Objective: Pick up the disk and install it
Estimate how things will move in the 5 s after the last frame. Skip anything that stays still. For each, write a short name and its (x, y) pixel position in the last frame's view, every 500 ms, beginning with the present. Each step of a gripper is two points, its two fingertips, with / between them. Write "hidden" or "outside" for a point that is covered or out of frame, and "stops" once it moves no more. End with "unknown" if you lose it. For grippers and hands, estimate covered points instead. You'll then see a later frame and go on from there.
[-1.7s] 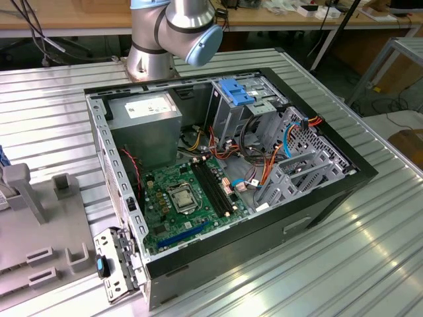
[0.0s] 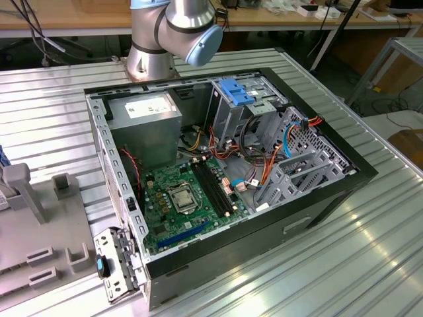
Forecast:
hard disk in blue caddy: (0, 180) (0, 179) (0, 173) (0, 169) (0, 166) (0, 161) (0, 157) (0, 153) (0, 149) (0, 145) (0, 141)

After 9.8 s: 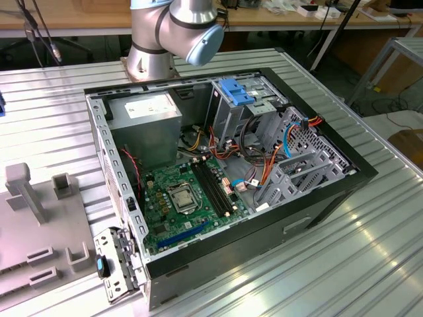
hard disk in blue caddy: (0, 83) (0, 73) (0, 63) (6, 59) (15, 57) (26, 55) (40, 54) (61, 51) (80, 50) (95, 49) (109, 48)
gripper: outside outside outside outside outside outside (5, 13)/(7, 25) (27, 13)/(30, 24) (56, 12)/(60, 23) (74, 11)/(79, 22) (89, 11)/(94, 22)

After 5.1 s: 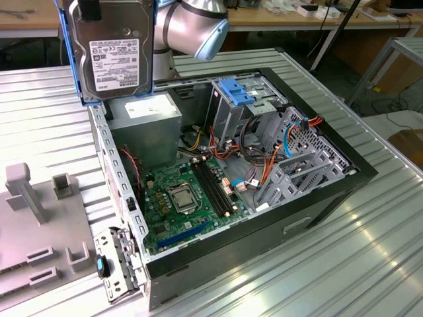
hard disk in blue caddy: (112, 48) (117, 53) (128, 54) (141, 54) (155, 53) (169, 52) (178, 53) (184, 59) (190, 66) (195, 69) (202, 73)
gripper: (90, 12)/(96, 22) (94, 16)/(100, 26) (104, 19)/(110, 30) (121, 19)/(128, 30) (140, 19)/(148, 29) (154, 19)/(162, 29) (162, 20)/(170, 30) (166, 26)/(174, 36) (175, 34)/(184, 44) (181, 37)/(190, 47) (188, 41)/(197, 51)

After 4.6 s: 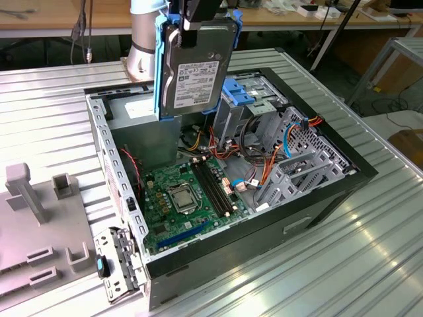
hard disk in blue caddy: (196, 69) (203, 74) (206, 79) (209, 81) (212, 83) (215, 86) (218, 88) (227, 87) (235, 86) (244, 85) (251, 85)
gripper: (182, 37)/(191, 48) (188, 42)/(197, 52) (192, 47)/(201, 58) (194, 47)/(202, 59) (202, 54)/(211, 67) (207, 58)/(216, 71) (207, 58)/(216, 71) (207, 58)/(217, 71) (207, 58)/(217, 71) (224, 57)/(234, 69) (243, 56)/(253, 68)

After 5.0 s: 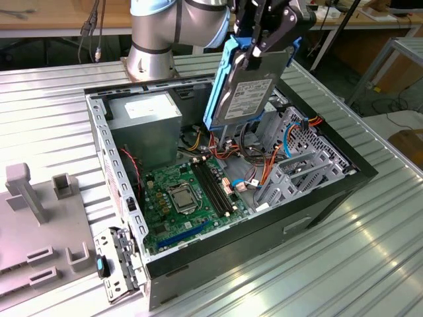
hard disk in blue caddy: (251, 85) (258, 89) (266, 94) (275, 99) (284, 110) (294, 115) (302, 115) (307, 117) (315, 118) (327, 121) (329, 125)
gripper: (243, 56)/(253, 68) (251, 61)/(261, 73) (260, 63)/(270, 75) (270, 70)/(281, 82) (281, 81)/(293, 94) (292, 86)/(304, 99) (301, 86)/(314, 99) (306, 87)/(318, 100) (313, 89)/(325, 102) (329, 93)/(341, 105) (332, 98)/(345, 110)

